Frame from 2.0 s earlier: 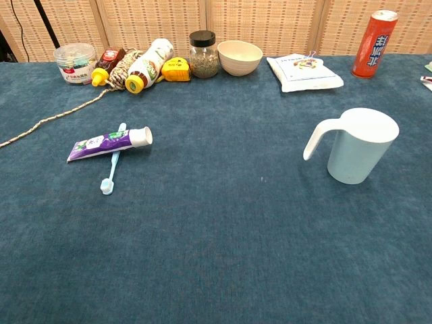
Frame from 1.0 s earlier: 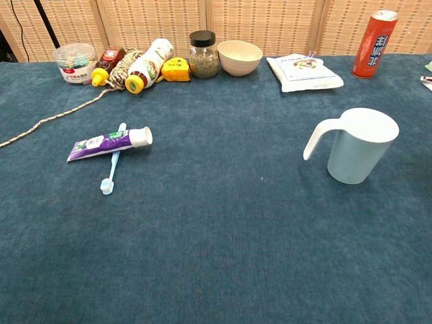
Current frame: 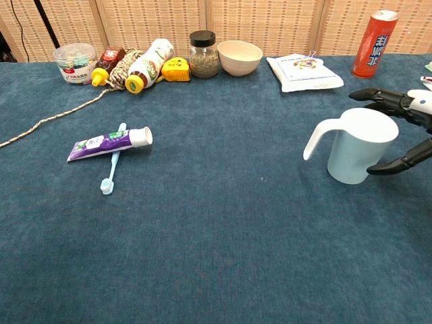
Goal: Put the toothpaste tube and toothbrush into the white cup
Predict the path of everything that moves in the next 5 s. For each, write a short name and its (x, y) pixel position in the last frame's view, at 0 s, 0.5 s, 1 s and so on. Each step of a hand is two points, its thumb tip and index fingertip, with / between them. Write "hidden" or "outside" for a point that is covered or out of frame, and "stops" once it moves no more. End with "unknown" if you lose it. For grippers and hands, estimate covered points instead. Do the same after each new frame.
white cup with handle: (357, 144) (358, 149) (325, 131) (232, 126) (221, 138) (232, 144) (226, 138) (233, 144) stops
right robot hand: (368, 170)/(350, 96) (355, 165)/(340, 117) (322, 148)/(310, 98) (228, 147)/(213, 94) (216, 158)/(201, 110) (228, 164)/(211, 117) (239, 151)/(216, 89) (273, 123)/(245, 50) (400, 104)/(365, 0) outside outside

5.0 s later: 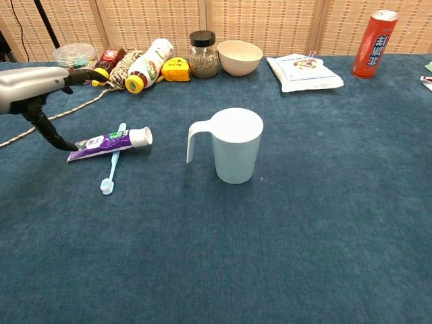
purple toothpaste tube: (111, 143) (111, 142) (110, 142) (109, 144) (105, 142) (101, 131) (102, 116) (100, 103) (118, 60) (169, 39) (209, 54)
left robot hand: (76, 148)/(106, 80) (123, 138)/(140, 111) (124, 146)/(138, 122) (127, 151)/(140, 127) (123, 148)/(133, 125) (115, 132)/(123, 108) (105, 113)/(114, 87) (97, 97)/(107, 74) (111, 44)/(123, 19) (160, 11)/(173, 1) (205, 38)/(218, 13)

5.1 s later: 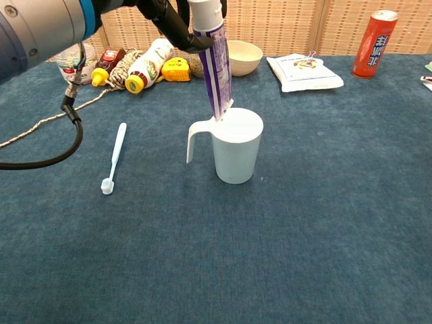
purple toothpaste tube: (215, 56) (225, 71) (228, 90) (230, 111) (223, 124) stops
left robot hand: (211, 42)/(223, 15) (224, 62)/(236, 36) (227, 82)/(239, 59) (228, 102)/(240, 77) (220, 102)/(240, 57) (182, 84)/(210, 28) (86, 127)/(112, 100) (87, 155)/(114, 134) (99, 159)/(125, 141) (107, 161)/(129, 147) (115, 161)/(131, 153)

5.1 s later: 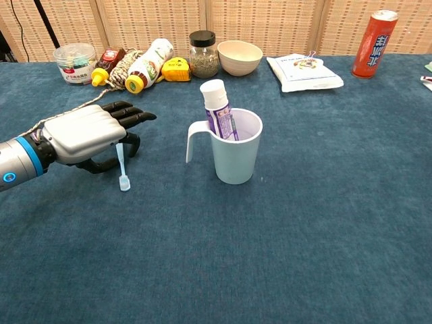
light blue toothbrush: (121, 158) (116, 151) (114, 128) (102, 84) (92, 9) (126, 21) (175, 36) (223, 49) (242, 62) (236, 71) (236, 88)
left robot hand: (117, 161)/(131, 155) (114, 157)/(121, 152) (112, 136)/(120, 130) (105, 91)/(110, 83) (85, 12)/(89, 5) (121, 24)/(127, 15) (174, 42)/(181, 32) (224, 58)/(231, 49) (247, 77)/(253, 70) (240, 85)/(245, 78) (238, 99)/(244, 91)

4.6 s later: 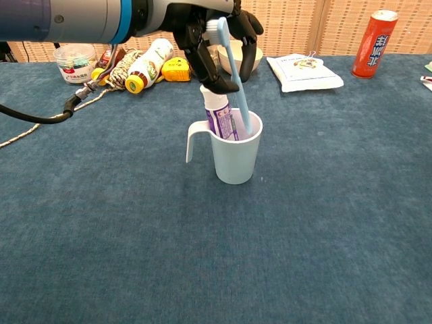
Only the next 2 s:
light blue toothbrush: (235, 74) (236, 92) (252, 113) (251, 119) (246, 116)
left robot hand: (238, 88)/(243, 80) (238, 101)/(244, 94) (237, 104)/(254, 89) (221, 65)/(243, 35) outside

